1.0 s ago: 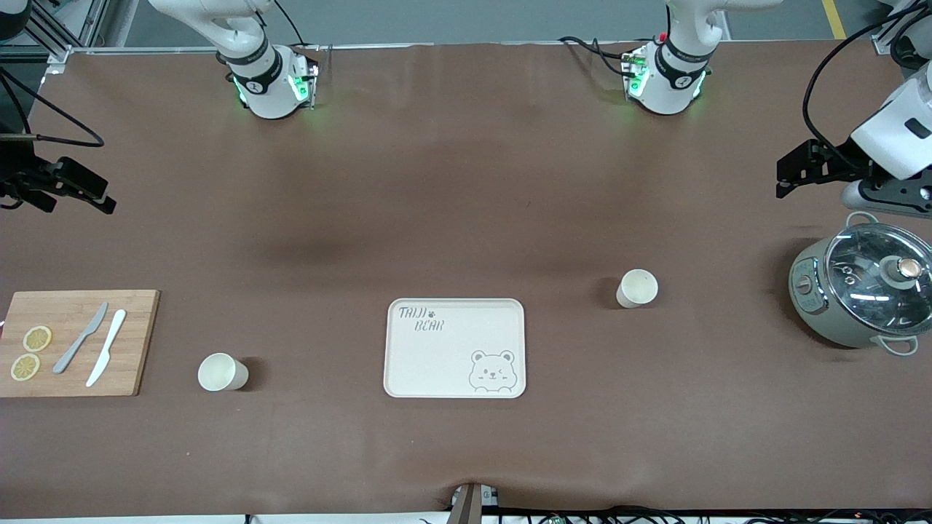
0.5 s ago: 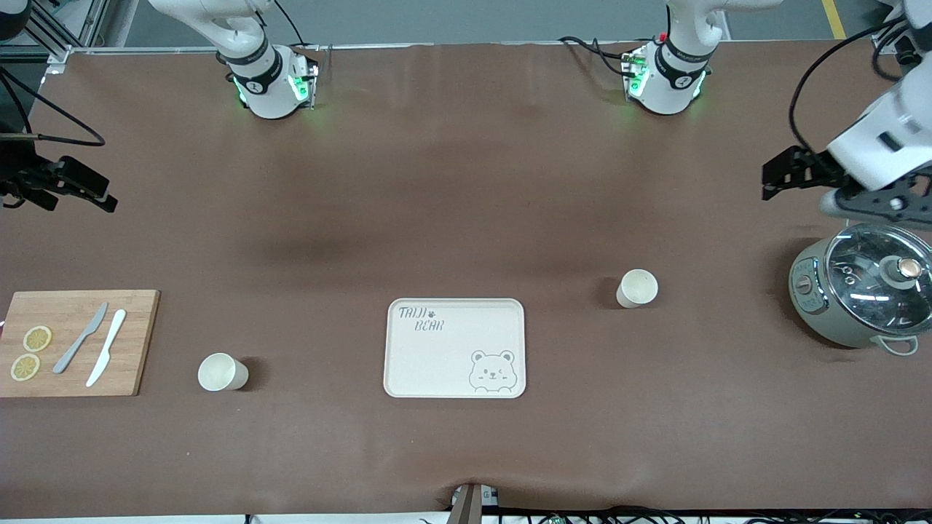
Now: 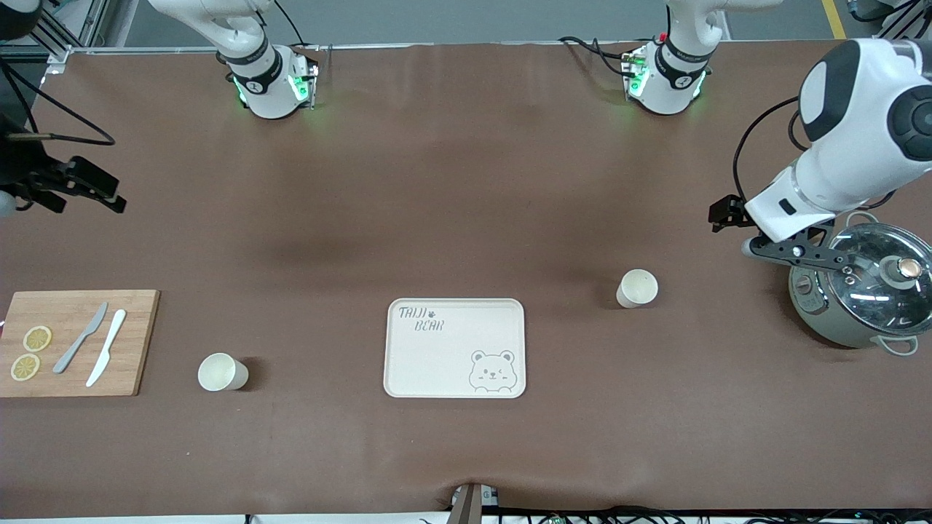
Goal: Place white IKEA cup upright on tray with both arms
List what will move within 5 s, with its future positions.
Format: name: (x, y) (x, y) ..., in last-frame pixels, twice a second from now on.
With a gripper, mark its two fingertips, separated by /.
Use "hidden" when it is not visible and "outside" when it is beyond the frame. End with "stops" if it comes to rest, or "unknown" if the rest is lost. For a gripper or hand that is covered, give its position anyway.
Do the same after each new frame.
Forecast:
white cup: (223, 373) (223, 373) (223, 373) (223, 373) (223, 373) (223, 373) (225, 374) (239, 377) (254, 380) (265, 383) hidden
white cup: (636, 288) (636, 288) (636, 288) (636, 288) (636, 288) (636, 288) (636, 288) (636, 292) (635, 297) (624, 301) (587, 307)
robot's left gripper: (716, 228)/(769, 238) (706, 234)/(754, 241) (694, 237)/(738, 244) (669, 251)/(711, 259) (646, 268)/(687, 276) (644, 277)/(684, 285) (639, 288)/(679, 296) (629, 296)/(667, 304) (635, 303)/(649, 305) (642, 311)/(643, 311) (595, 309)/(596, 310)
robot's right gripper: (67, 209)/(122, 209) (135, 255)/(185, 253) (161, 320)/(208, 319) (182, 363)/(226, 362) (202, 378)/(243, 378) (219, 374)/(258, 373) (237, 376)/(246, 376) (234, 384)/(235, 384) (245, 391)/(246, 390) (290, 383)/(292, 383) (342, 376)/(344, 376)

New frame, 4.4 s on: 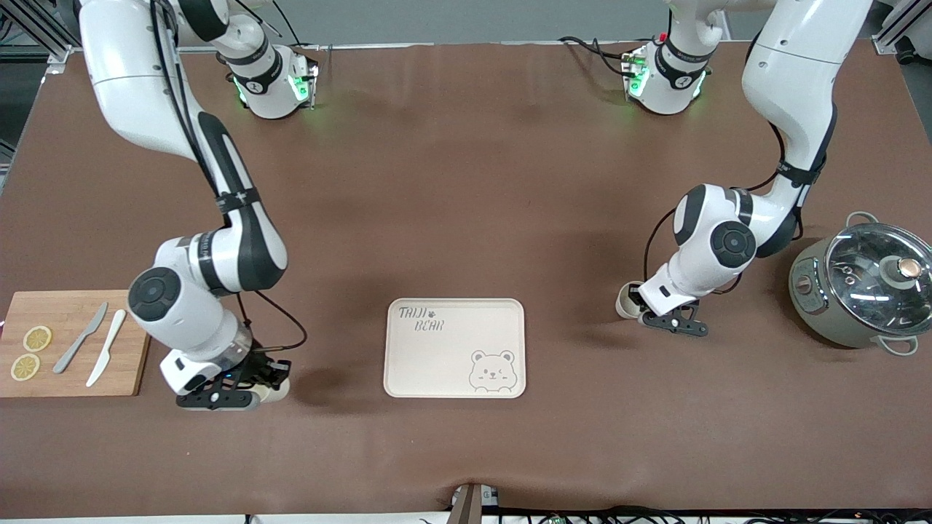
white cup: (265, 383) hidden hidden hidden hidden hidden hidden hidden (400, 349) stops
white cup: (635, 300) (598, 305) (560, 311) (523, 316) (504, 330) (492, 336) (487, 336) (481, 340) stops
robot's left gripper: (642, 308)/(644, 308) (615, 313)/(617, 313) (552, 303)/(554, 303) (531, 321)/(533, 321) (502, 347)/(503, 347) (497, 346)/(499, 346) (492, 345)/(493, 345) (484, 343)/(494, 345) (474, 346)/(511, 349) (525, 345)/(568, 346) (692, 345)/(744, 352)
robot's right gripper: (274, 386)/(276, 386) (326, 377)/(328, 377) (383, 369)/(384, 369) (399, 359)/(401, 359) (413, 351)/(414, 351) (401, 352)/(423, 352) (381, 358)/(410, 360) (339, 369)/(372, 377) (272, 375)/(311, 381) (184, 370)/(232, 372) (117, 341)/(168, 340)

